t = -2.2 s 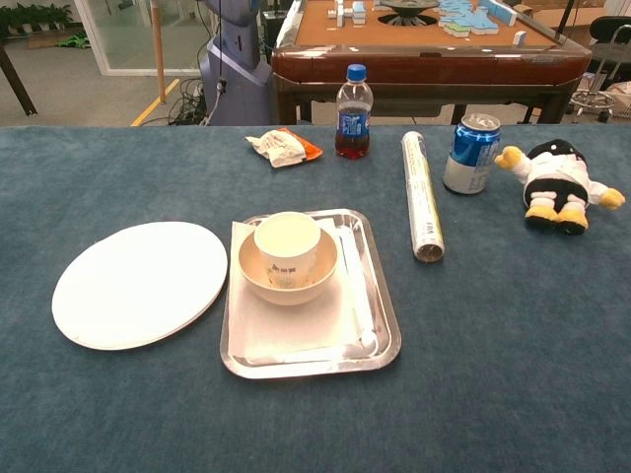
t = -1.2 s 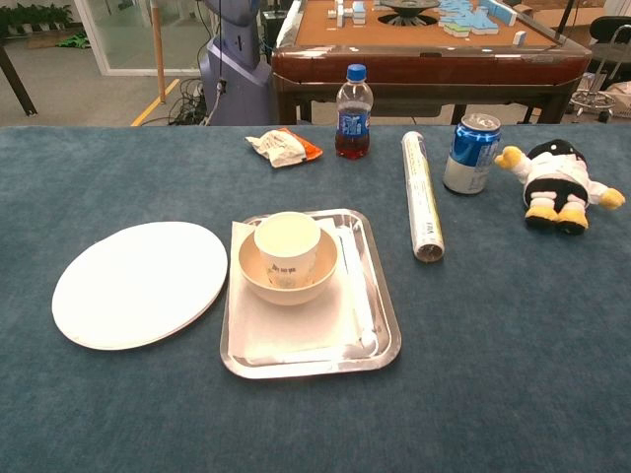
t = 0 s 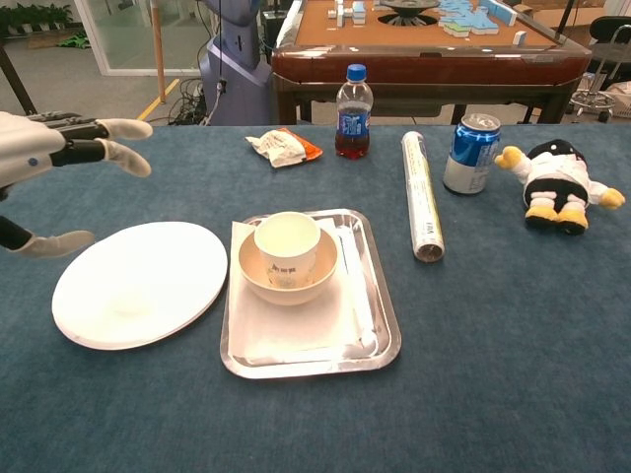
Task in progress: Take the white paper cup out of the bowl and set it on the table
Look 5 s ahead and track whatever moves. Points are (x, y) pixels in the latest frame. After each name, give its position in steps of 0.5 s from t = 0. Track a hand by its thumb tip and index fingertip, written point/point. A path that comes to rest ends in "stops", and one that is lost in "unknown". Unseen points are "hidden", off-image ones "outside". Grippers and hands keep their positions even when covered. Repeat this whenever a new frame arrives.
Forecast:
white paper cup: (288, 251) (288, 251) (288, 251) (288, 251) (288, 251) (288, 251) (287, 252) (281, 252) (274, 247) (269, 229) (267, 207)
five-fingered robot hand: (93, 237)/(148, 173) (163, 243)/(215, 190) (212, 261)/(257, 217) (238, 274)/(279, 232) (257, 283)/(296, 243) (265, 284)/(295, 252) (269, 280)/(282, 257) (272, 277)/(271, 260) (274, 267)/(265, 251) (272, 246)/(263, 229) (267, 221)/(260, 202)

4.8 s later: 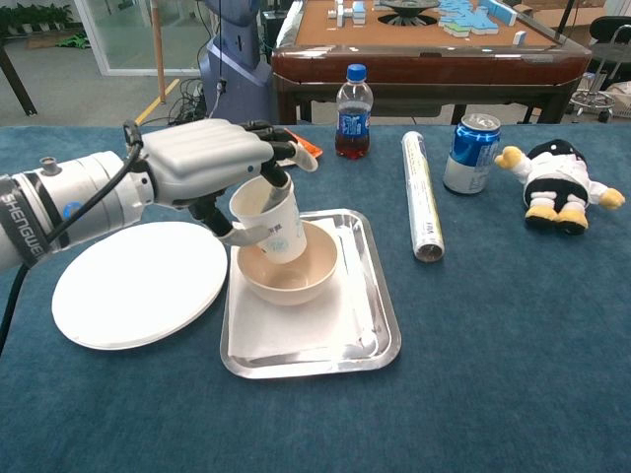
white paper cup: (268, 217) (264, 192) (270, 190) (269, 171) (256, 156) (225, 161) (210, 169) (213, 178) (198, 183) (204, 186) (206, 185)
five-fingered robot hand: (269, 232)/(262, 213) (264, 205)/(256, 185) (273, 203)/(266, 184) (273, 182)/(268, 165) (261, 164)/(255, 148) (228, 168)/(222, 151) (212, 174)/(206, 159) (215, 183)/(209, 168) (197, 193)/(194, 175) (195, 201)/(209, 177) (166, 173)/(194, 143)

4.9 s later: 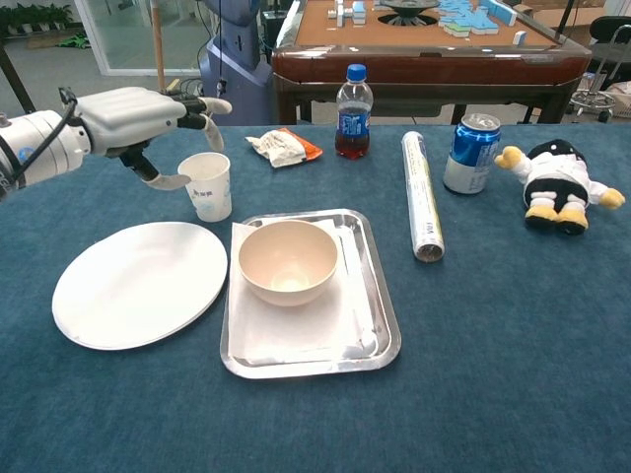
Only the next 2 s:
five-fingered robot hand: (189, 179)/(219, 150) (71, 149)/(94, 115) outside outside outside

